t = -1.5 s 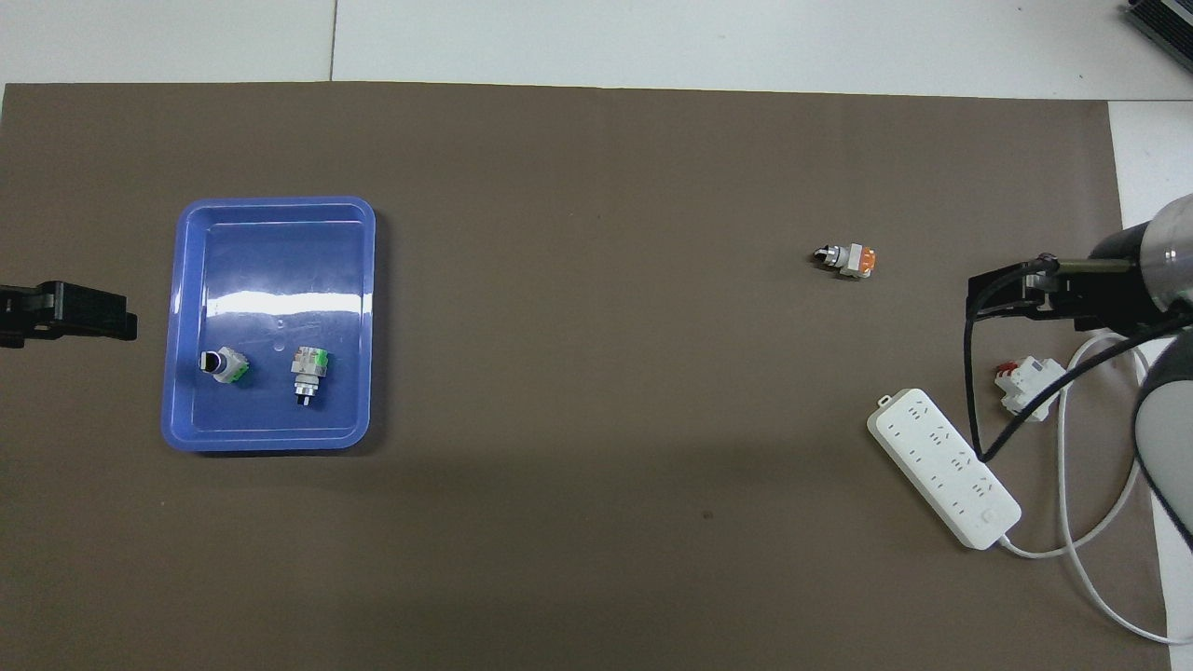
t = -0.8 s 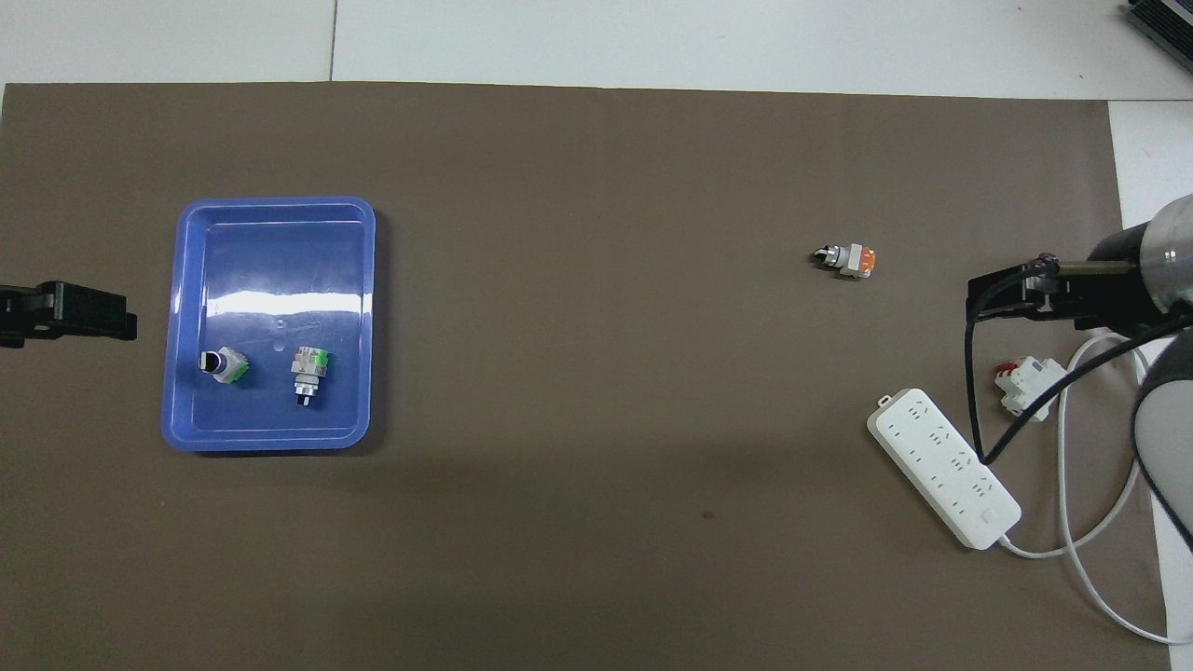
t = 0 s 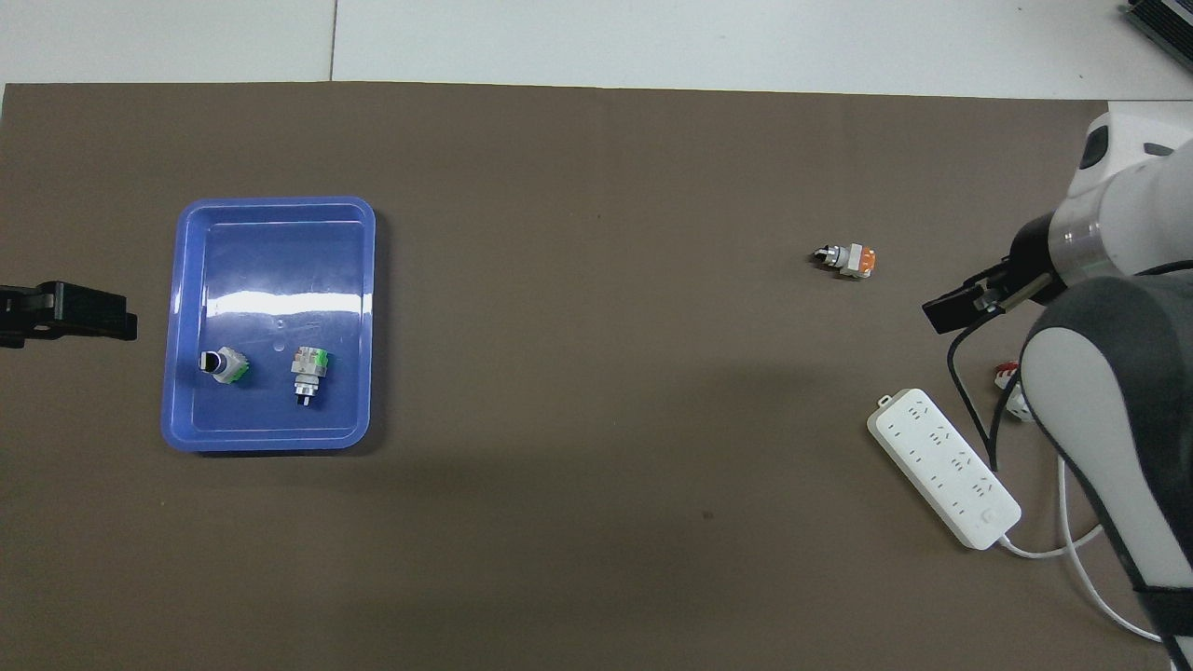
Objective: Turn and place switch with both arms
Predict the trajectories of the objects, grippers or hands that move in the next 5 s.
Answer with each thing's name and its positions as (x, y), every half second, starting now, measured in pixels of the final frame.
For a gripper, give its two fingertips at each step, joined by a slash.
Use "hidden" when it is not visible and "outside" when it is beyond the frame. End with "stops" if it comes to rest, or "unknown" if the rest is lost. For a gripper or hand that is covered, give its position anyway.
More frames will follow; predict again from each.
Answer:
grey and orange rotary switch: (846, 259) (846, 259) (846, 259) (846, 259) (846, 259) (846, 259) (844, 259) (829, 237) (789, 258) (713, 300) (647, 333)
robot's right gripper: (1007, 269)/(933, 312) (937, 240)/(899, 300) (897, 234)/(875, 296) (875, 236)/(864, 298) (859, 236)/(851, 296) (853, 241)/(848, 296) (851, 252)/(849, 278) (826, 222)/(823, 251) (773, 259)/(773, 293) (694, 302)/(696, 337) (656, 320)/(656, 356)

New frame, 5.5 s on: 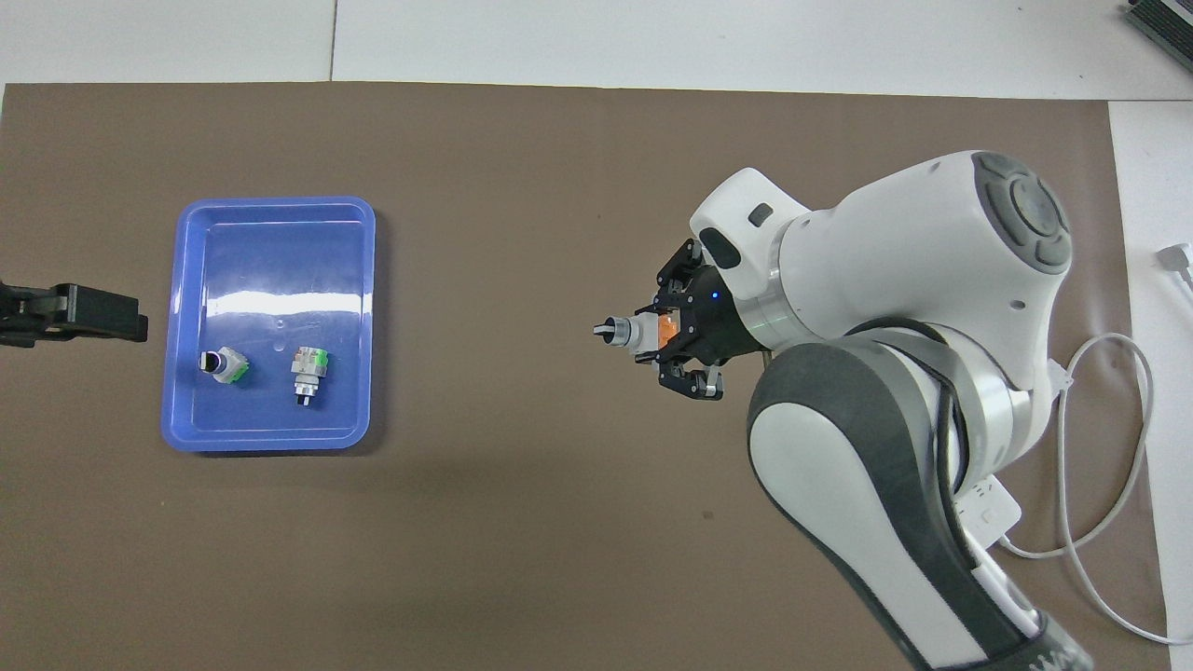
robot's left gripper: (143, 328)/(36, 333) (246, 313)/(162, 344) (376, 278)/(328, 348) (458, 279)/(435, 349) (517, 306)/(502, 370) (563, 321)/(552, 376) (583, 324)/(573, 373) (591, 315)/(583, 361) (609, 322)/(602, 363) stops

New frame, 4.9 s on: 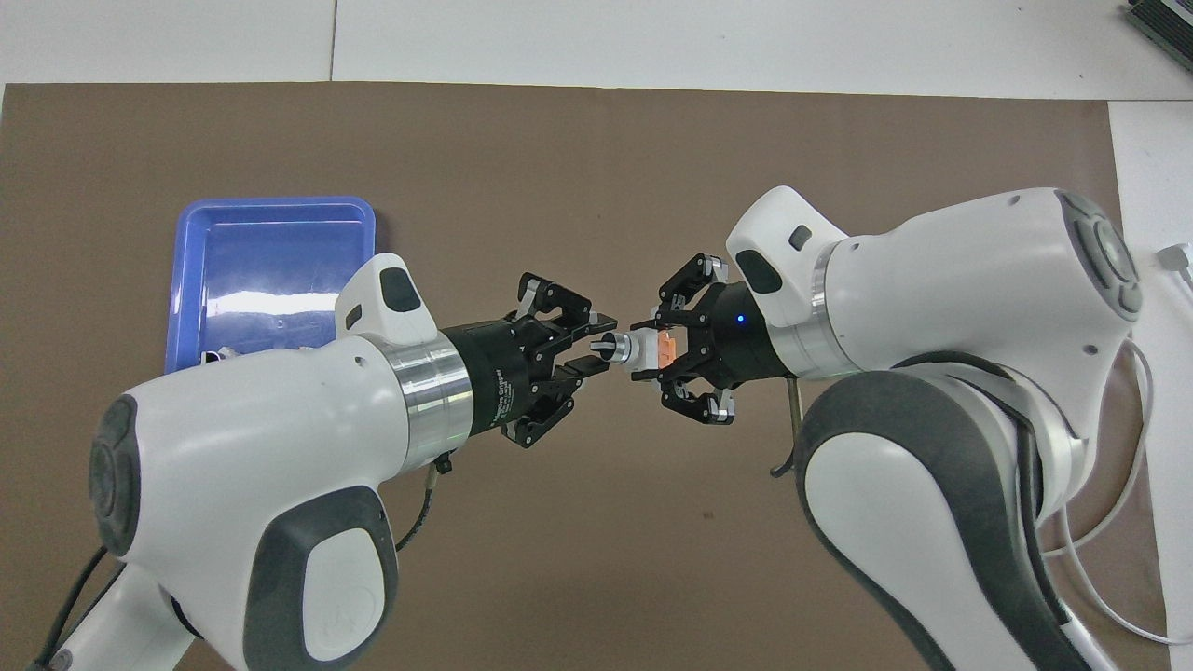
grey and orange rotary switch: (636, 349) (637, 346) (641, 341) (641, 341) (641, 344) (643, 349) (647, 354) (648, 355) (638, 368) (632, 383) (630, 391)
robot's left gripper: (605, 319)/(598, 356) (604, 319)/(599, 352) (604, 326)/(601, 346) (605, 326)/(601, 346) (608, 328)/(599, 344) (609, 338)/(602, 344) (615, 341)/(607, 347) (618, 342)/(610, 344) (602, 368)/(594, 366) (596, 388)/(588, 384) (597, 390)/(590, 385)
robot's right gripper: (638, 332)/(639, 373) (639, 329)/(639, 370) (642, 324)/(642, 365) (642, 325)/(642, 365) (642, 327)/(642, 367) (642, 335)/(642, 375) (646, 338)/(647, 379) (648, 338)/(649, 378) (633, 357)/(635, 397) (627, 373)/(630, 414) (628, 374)/(632, 415)

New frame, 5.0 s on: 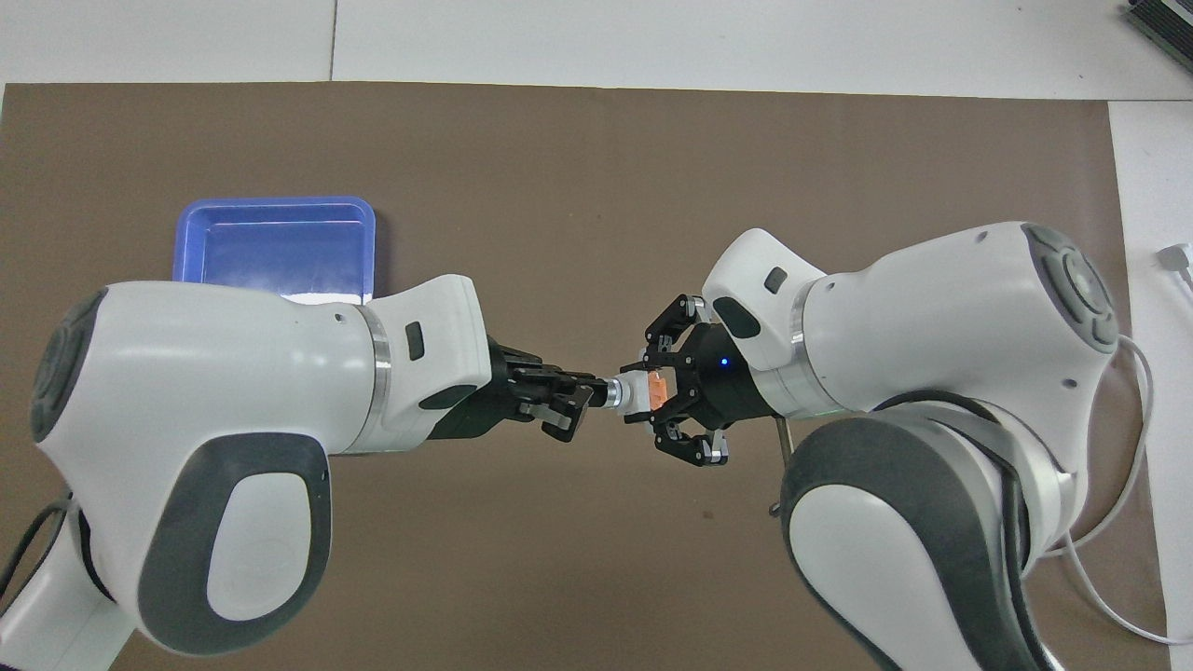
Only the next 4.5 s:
grey and orange rotary switch: (630, 391) (645, 390) (599, 366) (425, 355) (289, 352) (221, 356) (247, 344) (272, 334) stops
robot's left gripper: (598, 391)/(590, 386) (610, 425)/(603, 420) (567, 396)/(559, 392) (408, 375)/(400, 373) (259, 379)/(250, 378) (187, 378)/(178, 377) (200, 351)/(185, 350) (211, 314)/(135, 314) (152, 288)/(53, 286) (121, 294)/(13, 291)
robot's right gripper: (628, 374)/(632, 415) (657, 315)/(660, 408) (669, 307)/(671, 400) (711, 295)/(688, 382) (768, 274)/(707, 338) (904, 231)/(824, 268) (1008, 244)/(911, 266) (1071, 295)/(969, 295) (1079, 308)/(976, 306) (1085, 309)/(982, 306)

